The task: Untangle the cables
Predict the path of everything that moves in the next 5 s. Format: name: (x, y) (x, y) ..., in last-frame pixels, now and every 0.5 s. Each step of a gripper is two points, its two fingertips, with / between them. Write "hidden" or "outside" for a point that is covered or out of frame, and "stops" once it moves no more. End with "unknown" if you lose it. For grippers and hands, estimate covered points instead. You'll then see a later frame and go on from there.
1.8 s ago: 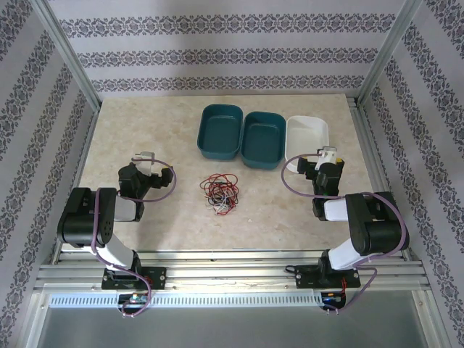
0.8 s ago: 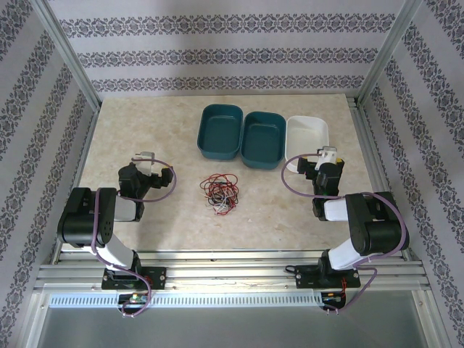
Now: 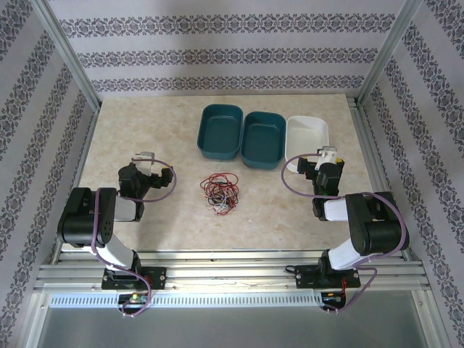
black cable: (223, 195) (223, 195) (223, 195) (223, 195) (223, 195) (223, 195) (223, 195) (225, 193) (230, 190) (238, 189) (243, 190)
robot's left gripper: (145, 161)/(168, 165) (140, 161)/(164, 163) (126, 153)/(153, 153) (140, 155)/(167, 155) (169, 175)/(192, 174) (195, 194)/(214, 196) (203, 193)/(216, 194) (210, 192)/(210, 192) (203, 186)/(204, 186) (198, 192)/(198, 192) (198, 196)/(198, 196)
robot's right gripper: (306, 155)/(332, 158) (308, 155)/(333, 159) (307, 151)/(334, 154) (306, 140)/(336, 144) (255, 168)/(277, 168) (239, 197)/(252, 197) (228, 199)/(237, 199) (239, 194)/(239, 195) (258, 189)/(259, 189) (274, 183)/(275, 184) (283, 176)/(284, 176)

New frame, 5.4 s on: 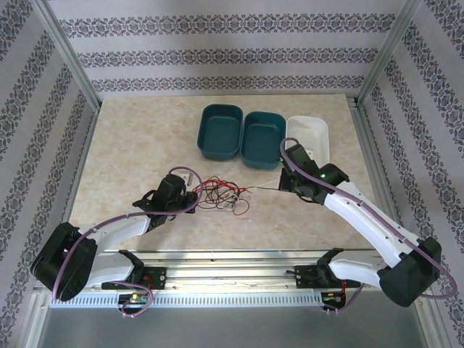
black cable: (245, 191) (248, 192) (241, 195) (243, 198) (244, 201) (245, 203) (244, 201) (242, 194) (239, 187) (237, 182) (236, 181)
robot's left gripper: (195, 197)/(195, 197) (192, 197)/(192, 197) (191, 186)/(205, 187) (199, 182)/(215, 184) (196, 180)/(213, 182) (193, 182)/(211, 184) (193, 183)/(211, 184) (192, 187)/(211, 188) (198, 186)/(214, 187) (211, 179)/(221, 184) (230, 195)/(243, 205)
robot's right gripper: (291, 179)/(292, 180) (299, 176)/(300, 176) (265, 185)/(265, 185) (261, 187)/(265, 188) (264, 192)/(272, 193) (265, 200)/(272, 200) (265, 200)/(268, 200) (264, 189)/(264, 189) (260, 169)/(261, 169) (255, 164)/(256, 164) (253, 164)/(254, 164)

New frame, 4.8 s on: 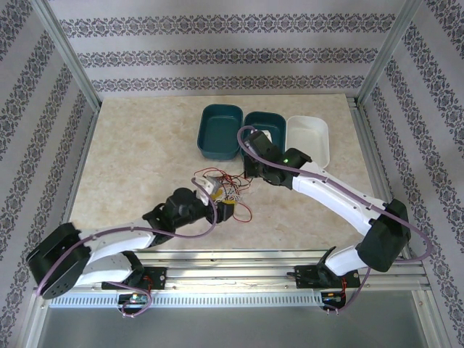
black cable: (236, 181) (236, 181) (237, 180) (239, 176) (241, 167) (240, 162) (238, 158) (237, 153) (248, 146) (270, 131) (297, 132)
black cable: (224, 191) (224, 190) (224, 190) (225, 189) (232, 188) stops
robot's left gripper: (222, 192)/(235, 202) (232, 191)/(244, 198) (228, 187)/(229, 187) (210, 186)/(210, 186) (207, 187)/(207, 187) (207, 186)/(217, 187) (211, 167)/(227, 171) (226, 167)/(243, 176) (223, 175)/(238, 182) (219, 172)/(237, 180) (210, 163)/(231, 171)
robot's right gripper: (254, 163)/(254, 163) (251, 164)/(252, 164) (255, 163)/(255, 163) (264, 157)/(264, 157) (261, 141)/(261, 141) (254, 137)/(255, 136) (253, 133)/(254, 133) (249, 132)/(250, 132) (266, 123)/(267, 122) (304, 107)/(305, 107) (336, 117)/(336, 117)

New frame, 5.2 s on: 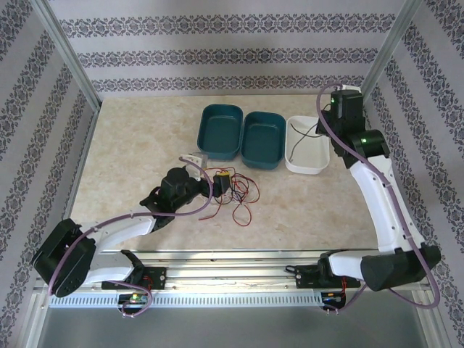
black cable: (307, 133) (310, 133) (305, 141) (306, 145) (308, 145) (309, 144) stops
robot's left gripper: (206, 166)/(228, 174) (200, 168)/(222, 175) (200, 169)/(222, 175) (198, 169)/(221, 176) (196, 170)/(219, 176) (193, 173)/(217, 177) (195, 170)/(219, 173) (194, 173)/(215, 169) (198, 180)/(217, 175) (200, 182)/(217, 178) (207, 176)/(214, 175)
robot's right gripper: (334, 117)/(335, 117) (337, 115)/(338, 115) (327, 125)/(327, 125) (322, 135)/(322, 135) (313, 146)/(321, 146) (315, 137)/(330, 139) (307, 136)/(322, 139) (252, 166)/(263, 166) (245, 179)/(254, 178) (243, 179)/(246, 179) (241, 172)/(242, 172)

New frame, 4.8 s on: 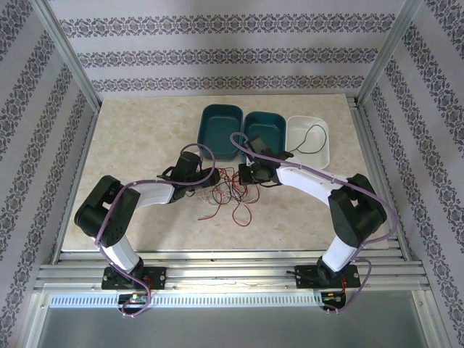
black cable: (235, 188) (236, 181) (241, 169) (252, 161) (266, 154) (279, 147) (285, 139) (285, 129) (304, 124) (314, 130) (313, 134)
robot's left gripper: (204, 178)/(216, 175) (209, 176)/(212, 175) (209, 177)/(209, 177) (208, 176)/(208, 176) (208, 178)/(208, 178) (206, 179)/(206, 179) (206, 179)/(206, 179) (205, 179)/(206, 178) (199, 169)/(209, 166) (183, 172)/(205, 166) (173, 174)/(197, 168)
robot's right gripper: (244, 177)/(244, 177) (243, 166)/(244, 166) (253, 154)/(254, 154) (269, 139)/(270, 139) (286, 132)/(287, 132) (298, 126)/(299, 126) (309, 117)/(310, 116) (309, 110)/(310, 110) (326, 101)/(327, 101) (343, 95)/(344, 95) (345, 98)/(346, 99)

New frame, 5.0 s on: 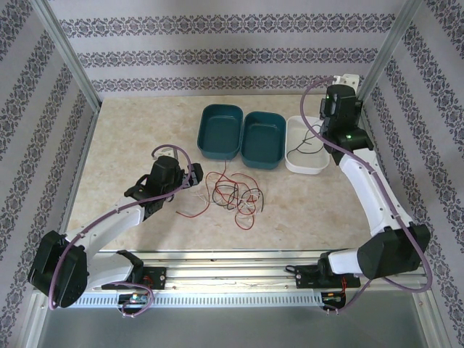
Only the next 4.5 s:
black cable: (313, 134) (307, 139) (304, 140) (306, 141) stops
robot's left gripper: (173, 174)/(197, 168) (171, 174)/(195, 169) (170, 175)/(194, 170) (170, 176)/(194, 171) (169, 177)/(194, 172) (169, 177)/(194, 172) (168, 179)/(192, 174) (174, 180)/(197, 176) (188, 183)/(208, 179) (199, 181)/(215, 178)
robot's right gripper: (345, 99)/(346, 99) (329, 121)/(330, 121) (318, 132)/(319, 132) (312, 143)/(313, 143) (309, 148)/(310, 149) (309, 136)/(321, 137) (312, 138)/(324, 140) (274, 161)/(284, 162) (235, 188)/(243, 189) (231, 186)/(241, 187)

